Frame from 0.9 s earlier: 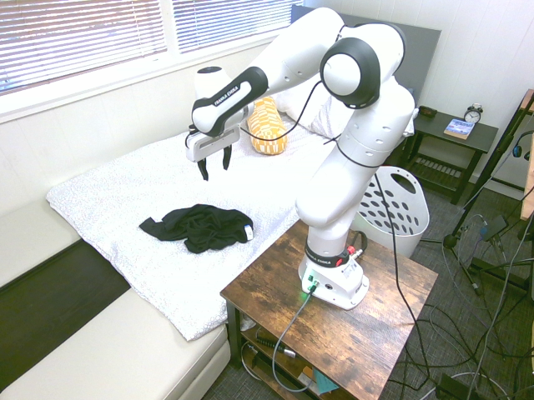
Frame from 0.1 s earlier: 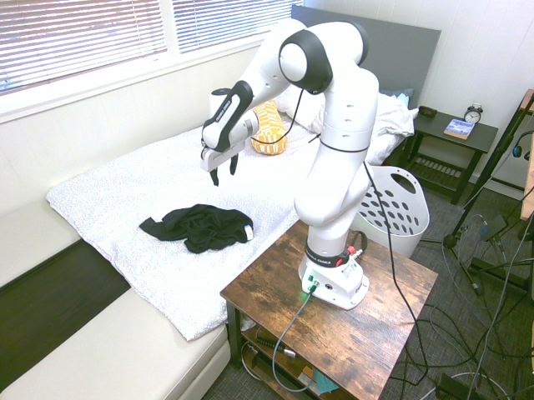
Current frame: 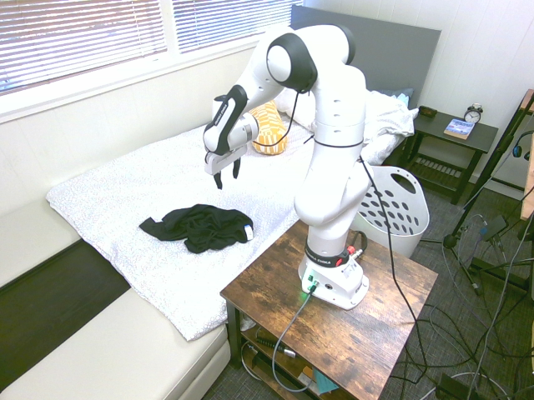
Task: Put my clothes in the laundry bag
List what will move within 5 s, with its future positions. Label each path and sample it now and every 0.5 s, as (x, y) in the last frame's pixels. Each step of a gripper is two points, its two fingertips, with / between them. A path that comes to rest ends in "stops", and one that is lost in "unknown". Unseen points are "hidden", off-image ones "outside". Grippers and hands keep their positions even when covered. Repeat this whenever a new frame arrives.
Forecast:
black garment: (202, 227) (202, 227) (202, 227) (202, 227) (202, 227) (202, 227) (204, 225) (205, 223) (223, 204) (255, 170) (286, 136)
robot gripper: (220, 189)/(235, 178) (218, 206)/(233, 198) (215, 216)/(230, 210) (215, 218)/(228, 213) (215, 220)/(226, 216) (215, 218)/(224, 215) (216, 208)/(223, 206) (217, 199)/(222, 198) (232, 167)/(236, 168) (260, 117)/(264, 118) (287, 67)/(291, 68)

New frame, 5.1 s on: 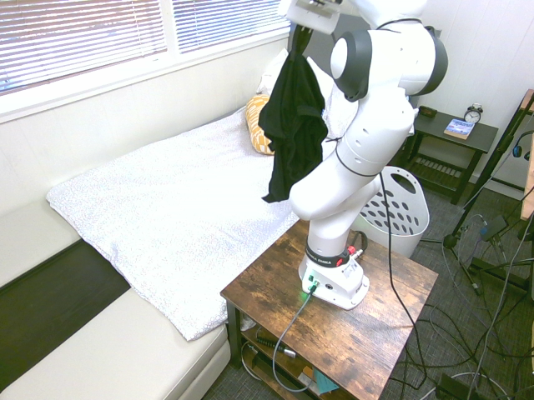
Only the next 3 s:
black garment: (295, 127) (346, 116) (376, 131) (374, 182) hidden hidden hidden
robot gripper: (295, 54)/(299, 55) (350, 40)/(354, 41) (382, 61)/(386, 62) (379, 134)/(384, 135) (372, 178)/(387, 182) (335, 157)/(356, 161) (294, 130)/(313, 132)

